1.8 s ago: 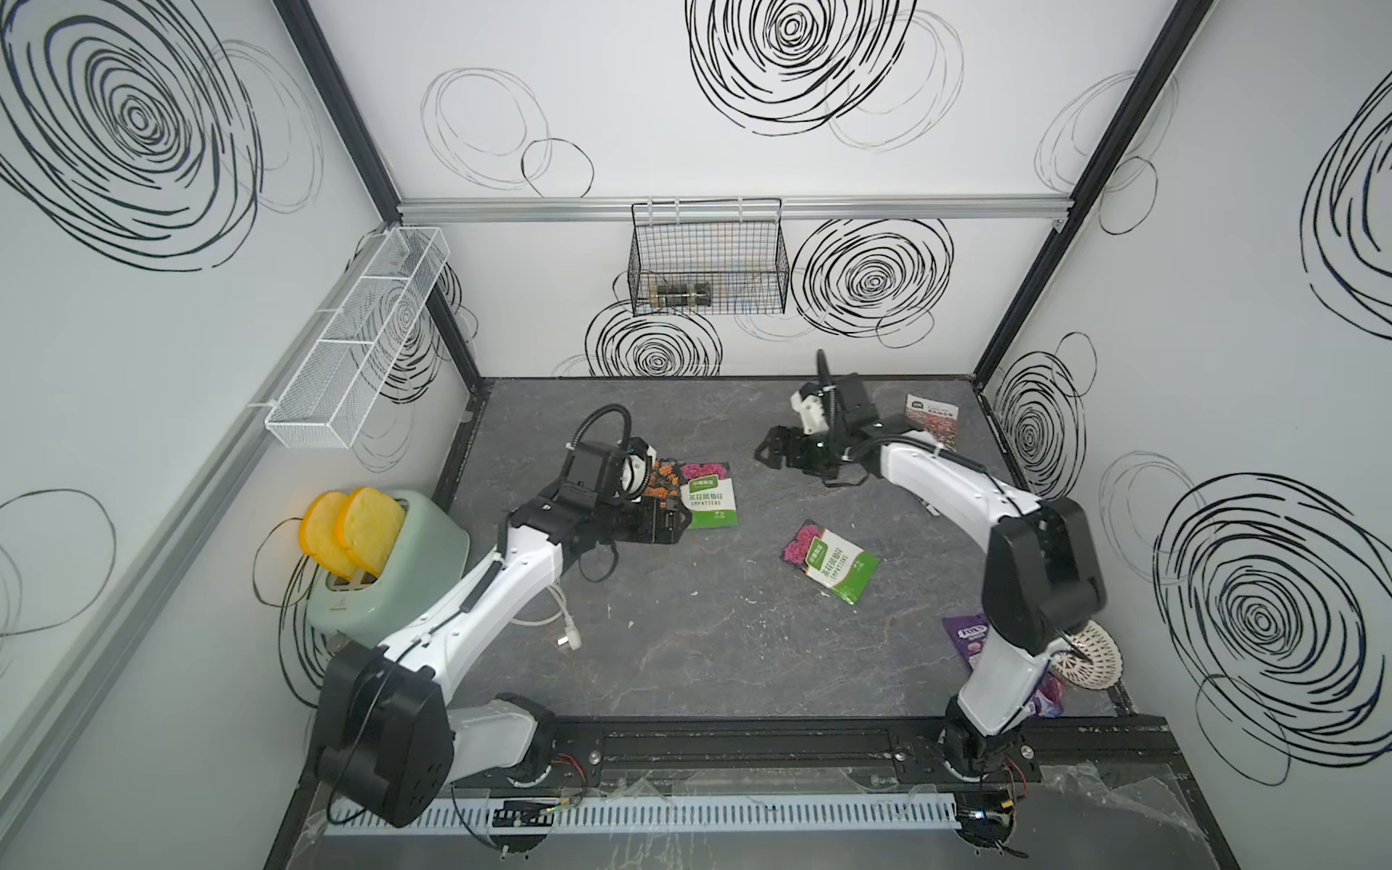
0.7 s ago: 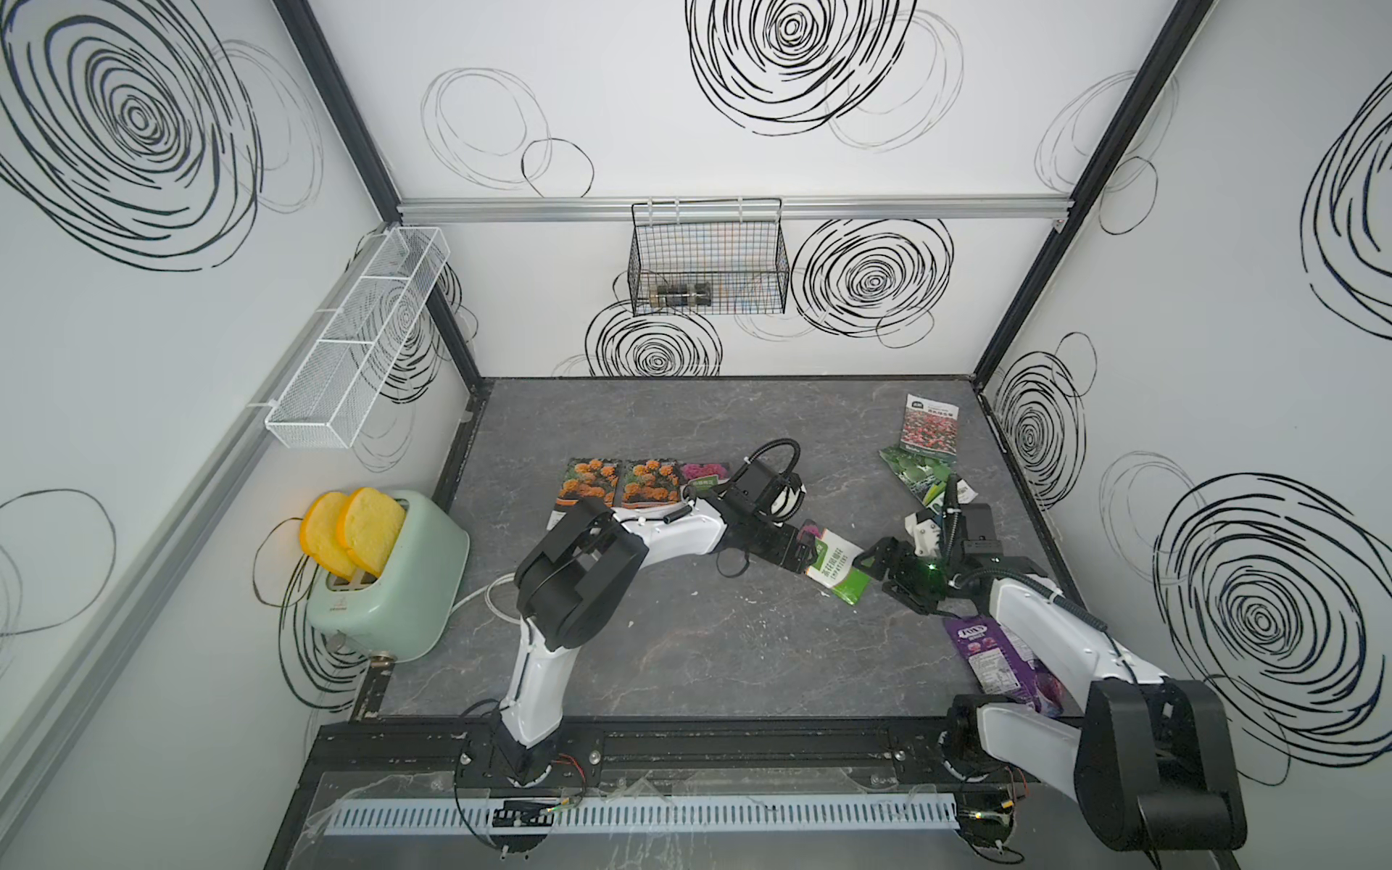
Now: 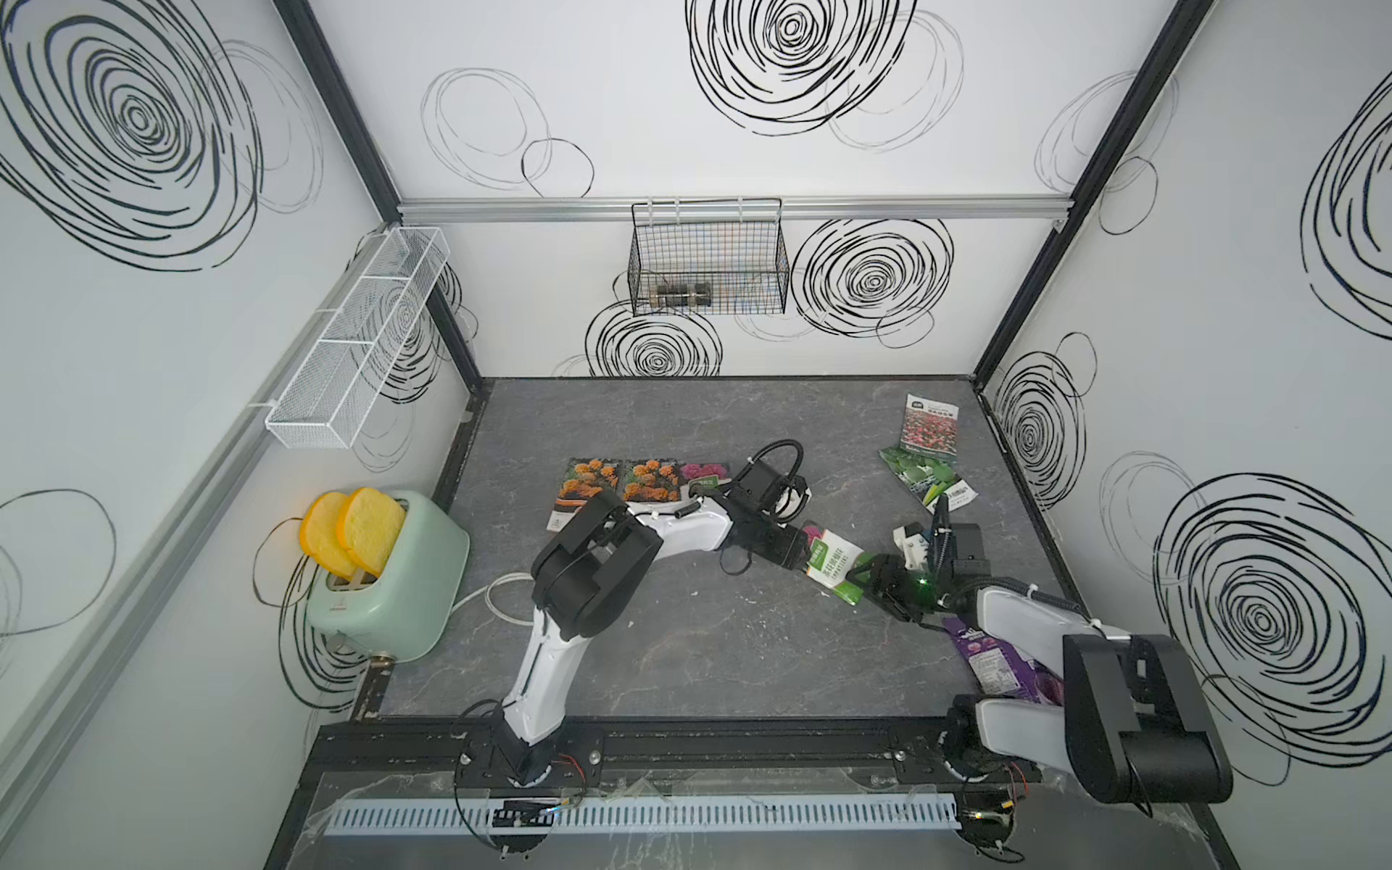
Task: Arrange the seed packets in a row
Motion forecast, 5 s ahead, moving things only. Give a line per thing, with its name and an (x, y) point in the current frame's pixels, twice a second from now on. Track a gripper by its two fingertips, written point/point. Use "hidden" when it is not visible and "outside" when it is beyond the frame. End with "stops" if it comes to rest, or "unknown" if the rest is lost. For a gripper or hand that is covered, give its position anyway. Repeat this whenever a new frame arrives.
pink, white and green seed packet: (831, 561) (829, 559) (831, 555) (810, 505) (794, 505) (798, 504) (801, 462) (794, 449) (788, 450) stops
left gripper: (805, 559)/(811, 544) (796, 552)/(800, 539) (807, 539)/(809, 535) (776, 500)/(776, 495) (758, 499)/(758, 494) (758, 491)/(758, 485) (756, 467)/(756, 458) (775, 475)/(774, 466) stops
right gripper: (859, 587)/(846, 574) (861, 585)/(850, 574) (861, 559)/(857, 552) (855, 510)/(849, 499) (837, 524)/(829, 512) (825, 510)/(821, 503) (822, 470)/(820, 466) (812, 458)/(810, 454) stops

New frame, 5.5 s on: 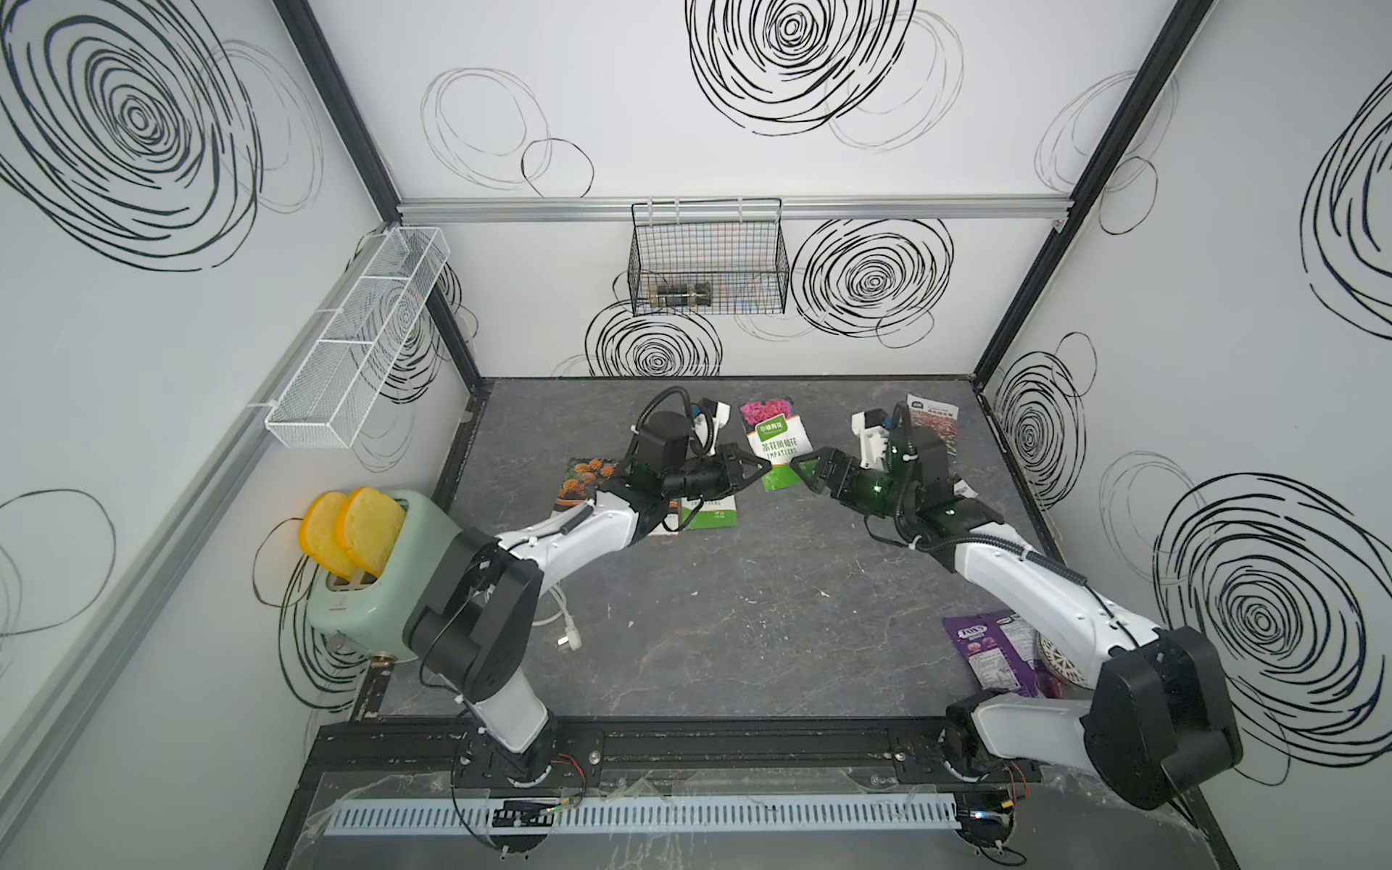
pink, white and green seed packet: (776, 444) (778, 464) (775, 486) stops
left gripper: (772, 465)/(772, 463) (767, 481)/(767, 478) (762, 502)/(762, 497) (755, 499)/(755, 494) (757, 494)/(757, 487) (794, 476)/(798, 463) (794, 476)/(798, 463) (776, 476)/(781, 468) (776, 485)/(779, 476) stops
right gripper: (794, 470)/(790, 459) (818, 502)/(813, 490) (830, 522)/(826, 510) stops

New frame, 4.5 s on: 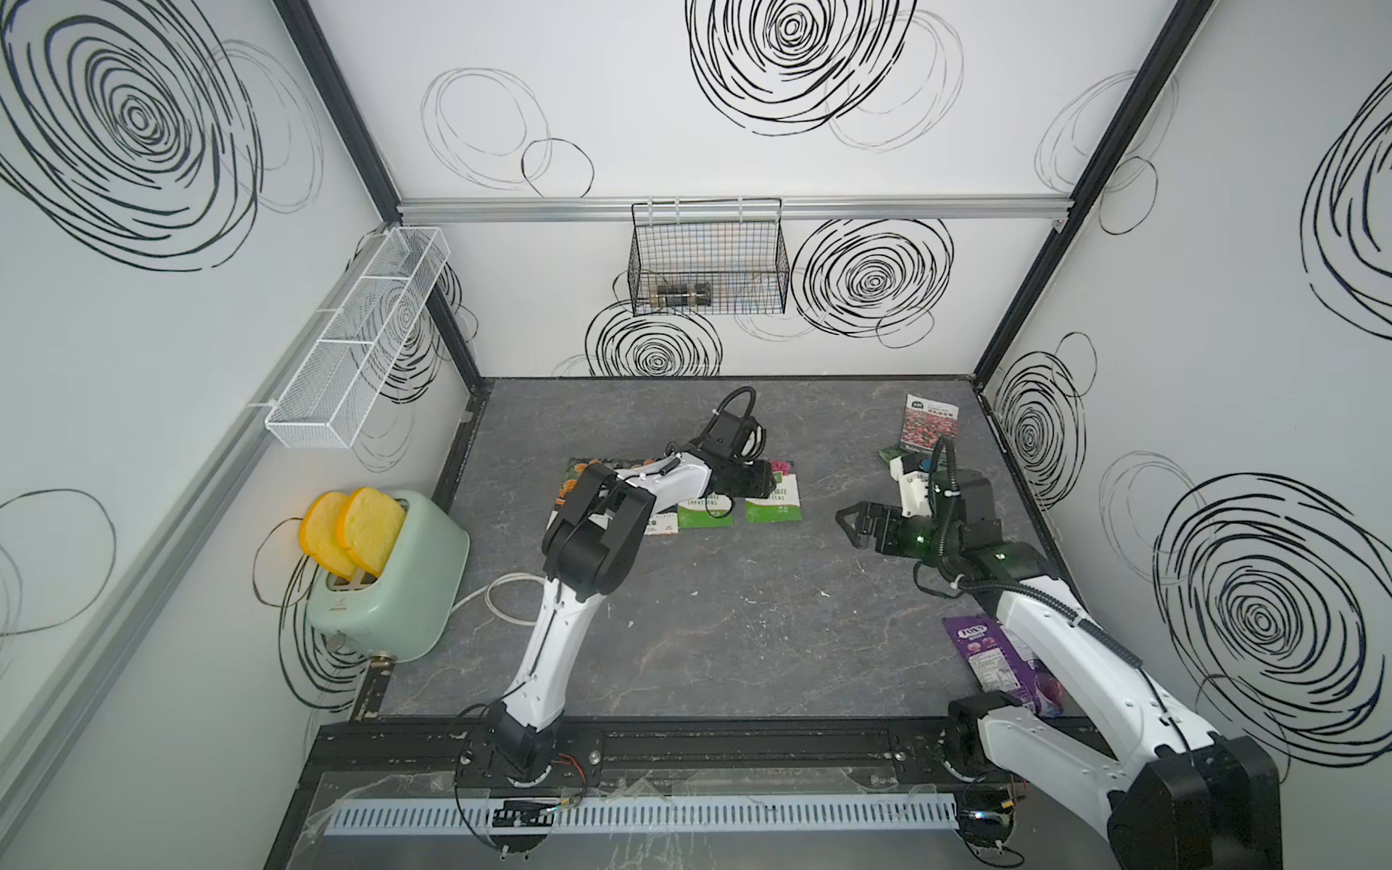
leafy green seed packet: (927, 476) (927, 476) (927, 476) (927, 476) (927, 476) (927, 476) (924, 472) (918, 461) (899, 455) (879, 449) (867, 459)
red mixed-flower seed packet: (929, 426) (929, 426) (929, 426) (929, 426) (929, 426) (929, 426) (927, 424) (922, 418) (910, 416) (897, 414) (890, 413)
left gripper: (770, 489)/(772, 481) (768, 489)/(770, 481) (783, 468)/(783, 457) (800, 455)/(794, 444) (814, 474)/(809, 463) (820, 474)/(816, 464) stops
right gripper: (840, 522)/(835, 511) (840, 522)/(835, 511) (846, 487)/(842, 476) (870, 466)/(864, 445) (918, 522)/(910, 477) (932, 531)/(925, 484) (934, 518)/(929, 483) (937, 496)/(935, 483) (921, 482)/(919, 471) (904, 467)/(903, 459) (897, 462)/(897, 454)

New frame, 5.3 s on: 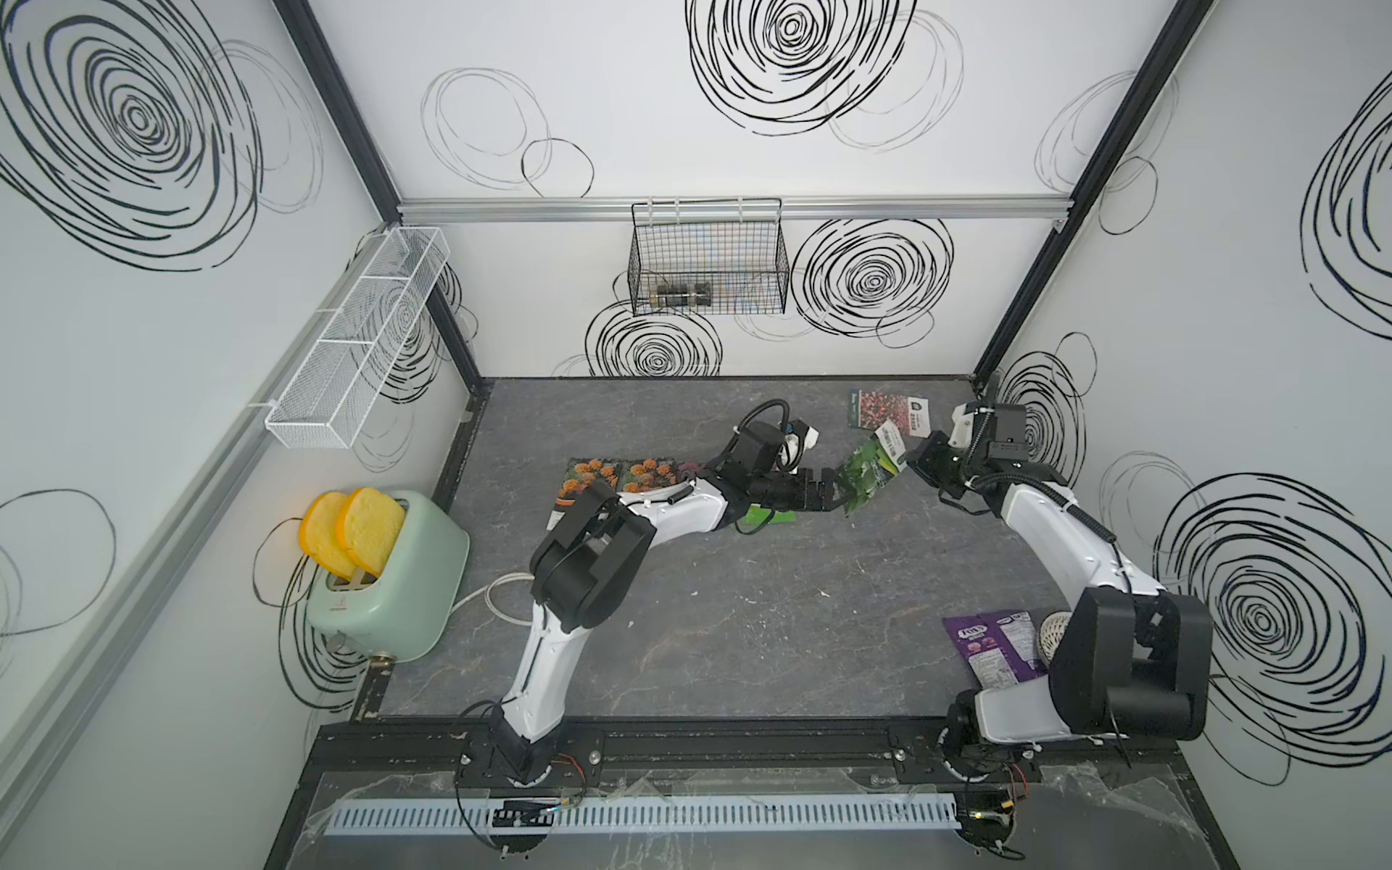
leafy green seed packet: (870, 468) (872, 472) (874, 476) (870, 483) (864, 481) (867, 492) (889, 471) (885, 501) (820, 483) (826, 480) (831, 477)
left gripper: (850, 498)/(848, 483) (861, 487)/(855, 474) (842, 544)/(857, 507) (868, 552)/(868, 507) (876, 541)/(874, 497) (869, 522)/(871, 494) (887, 499)/(885, 488) (873, 520)/(872, 514) (803, 498)/(803, 491) stops
right gripper: (909, 463)/(907, 452) (913, 470)/(909, 459) (920, 487)/(916, 476) (911, 492)/(907, 481) (904, 490)/(899, 479) (901, 493)/(896, 482) (912, 501)/(911, 490) (927, 473)/(927, 454) (900, 489)/(896, 474) stops

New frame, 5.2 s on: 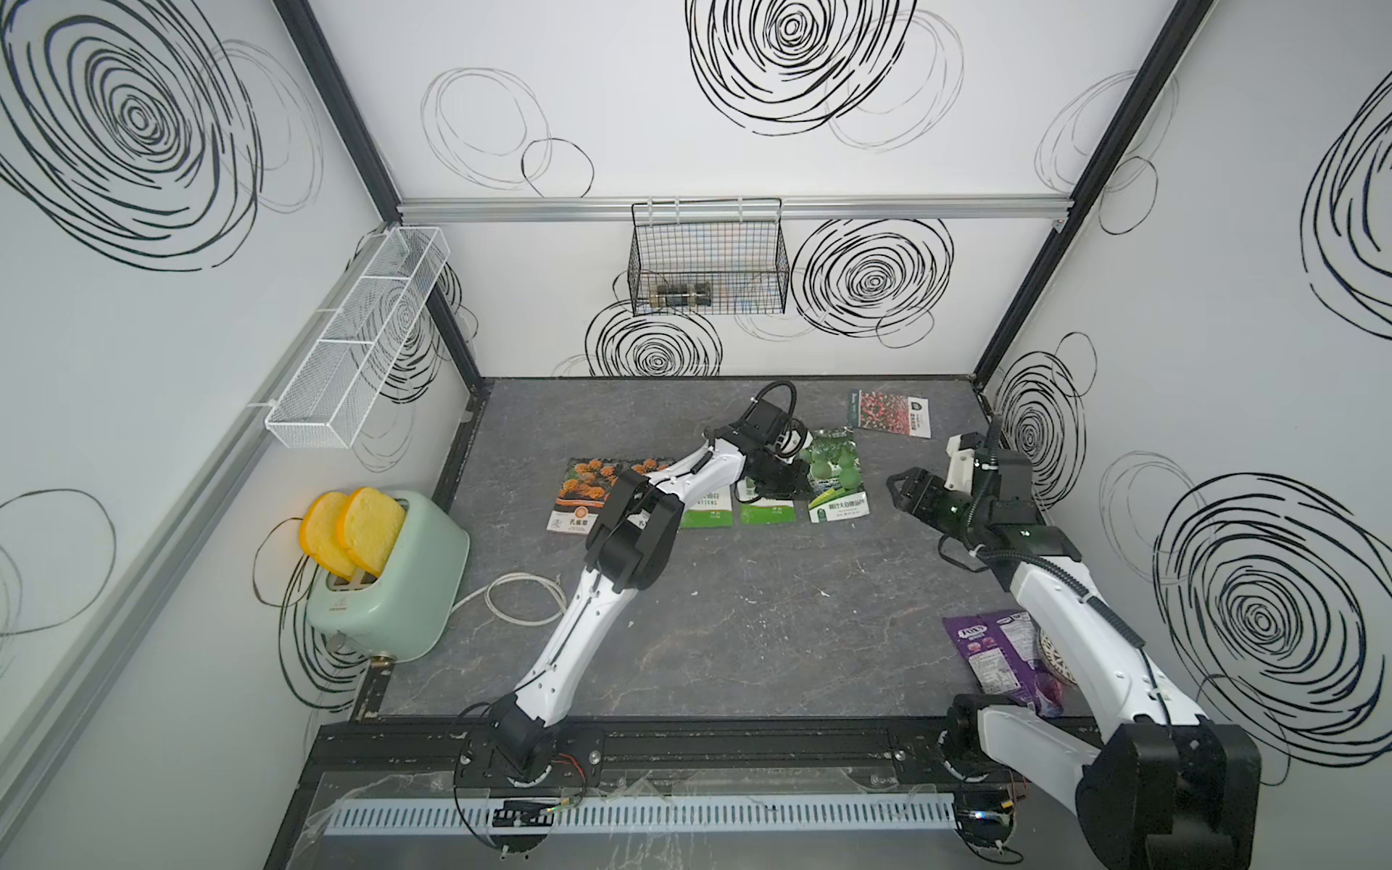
red mixed-flower seed packet: (890, 413) (890, 413) (890, 413) (890, 413) (890, 413) (890, 413) (890, 413) (890, 413) (891, 416) (905, 439) (939, 490)
left gripper: (813, 494)/(813, 487) (814, 486)/(812, 477) (807, 454)/(804, 443) (759, 423)/(753, 412) (742, 446)/(737, 436) (736, 454)/(729, 445) (736, 460)/(730, 450) (742, 469)/(737, 460) (748, 474)/(743, 465) (760, 475)/(755, 465) (787, 492)/(780, 481)
right gripper: (892, 494)/(887, 478) (886, 494)/(881, 479) (868, 483)/(864, 471) (821, 469)/(822, 458) (811, 473)/(813, 462) (804, 474)/(807, 464) (814, 458)/(817, 449) (848, 417)/(851, 407) (867, 399)/(871, 388) (881, 422)/(885, 412) (921, 465)/(926, 456)

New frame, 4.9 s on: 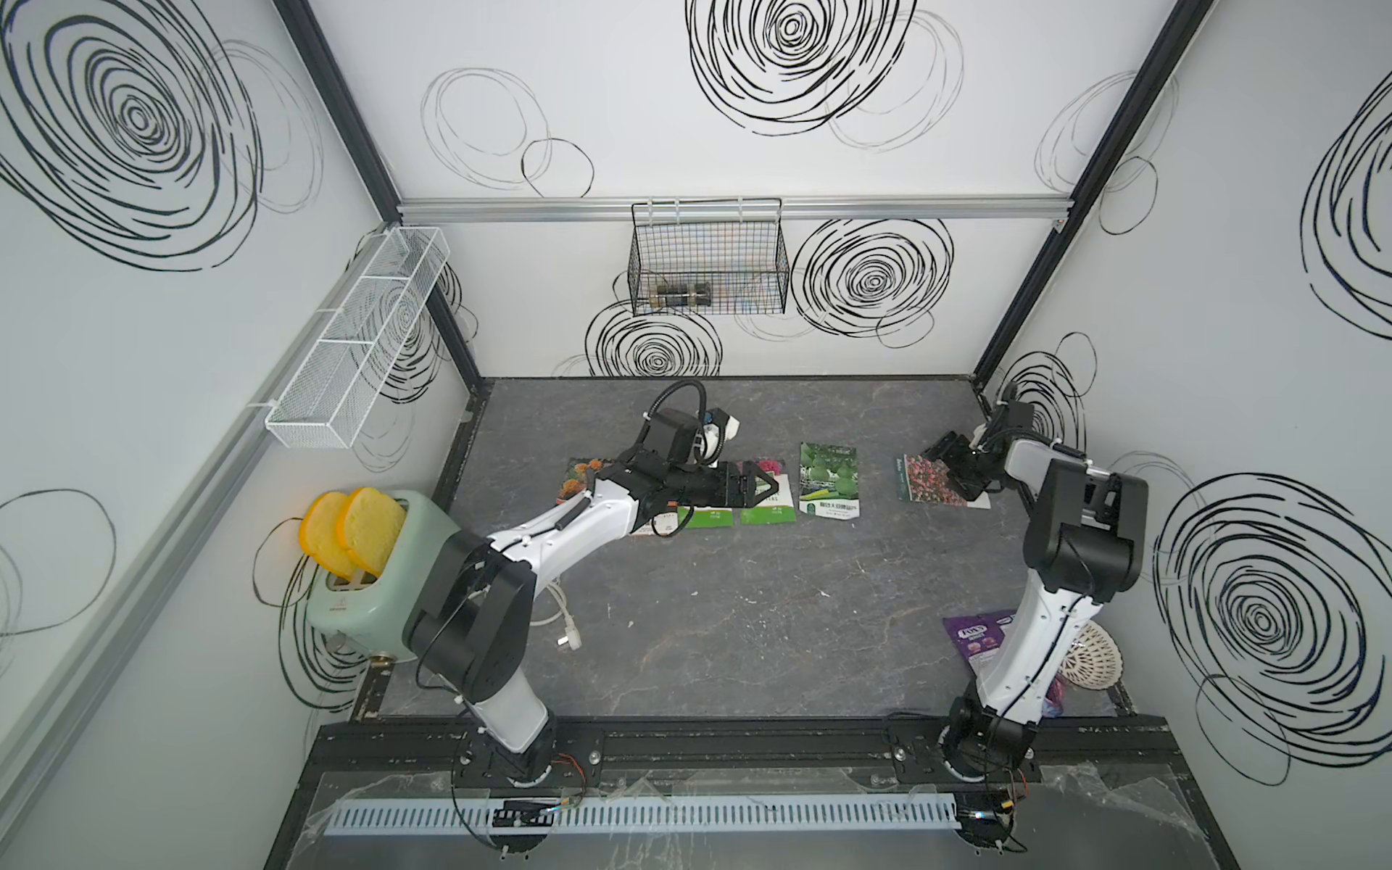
red mixed-flower seed packet: (942, 481) (918, 525) (897, 554) (894, 565) (892, 565) (835, 600) stops
left gripper: (779, 489)/(772, 478) (805, 495)/(799, 484) (807, 496)/(801, 486) (798, 502)/(792, 492) (805, 518)/(800, 505) (774, 500)/(770, 489) (798, 544)/(800, 531) (813, 594)/(820, 579) (805, 594)/(811, 581) (800, 596)/(807, 585) (791, 600)/(796, 591)
right gripper: (924, 457)/(929, 448) (893, 501)/(899, 491) (860, 533)/(865, 522) (844, 546)/(848, 535) (844, 548)/(848, 537) (792, 598)/(796, 585) (840, 552)/(837, 544) (866, 602)/(850, 581) (863, 620)/(853, 609) stops

